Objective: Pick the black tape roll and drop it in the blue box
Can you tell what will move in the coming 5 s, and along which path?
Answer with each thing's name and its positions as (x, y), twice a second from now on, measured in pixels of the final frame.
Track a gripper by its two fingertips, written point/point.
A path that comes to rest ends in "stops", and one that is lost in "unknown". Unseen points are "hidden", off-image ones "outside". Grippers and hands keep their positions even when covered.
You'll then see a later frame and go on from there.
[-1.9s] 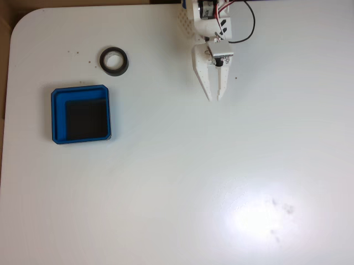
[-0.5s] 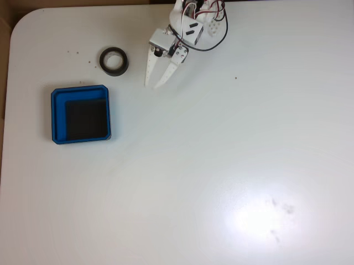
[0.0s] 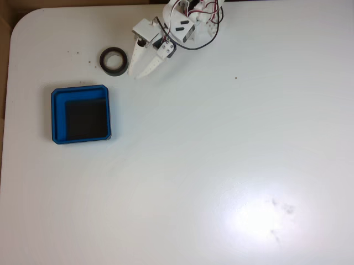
gripper: (129, 73)/(129, 73) (118, 63)/(118, 63) (107, 49)/(107, 49) (113, 49)/(113, 49) (121, 51)/(121, 51) (107, 52)/(107, 52) (109, 58)/(109, 66) (100, 64)/(100, 73) (95, 65)/(94, 74) (98, 63)/(96, 72) (102, 63)/(101, 73)

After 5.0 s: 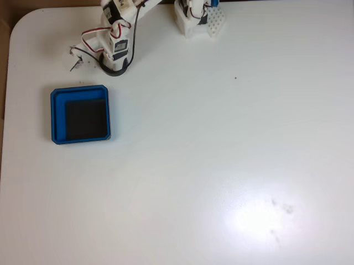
black tape roll: (114, 61) (114, 61) (114, 61) (114, 61) (114, 61) (113, 59) (101, 57) (85, 66) (73, 88) (70, 103) (81, 112)
gripper: (102, 63)/(101, 73) (104, 67)/(103, 76) (106, 68)/(105, 77) (110, 69)/(108, 78) (110, 68)/(109, 78) (110, 68)/(110, 68) (99, 65)/(99, 65) (82, 67)/(82, 67) (76, 100)/(76, 101) (77, 115)/(77, 116) (80, 118)/(80, 119)

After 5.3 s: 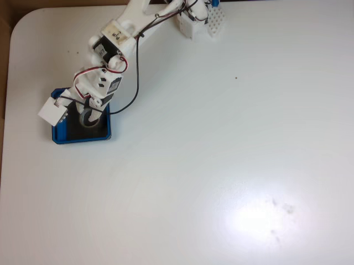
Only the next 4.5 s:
gripper: (80, 118)/(81, 124) (94, 88)/(96, 94) (119, 71)/(123, 75) (142, 86)/(148, 89) (207, 103)/(216, 102) (212, 102)/(214, 102) (212, 101)/(213, 101) (213, 100)/(214, 100) stops

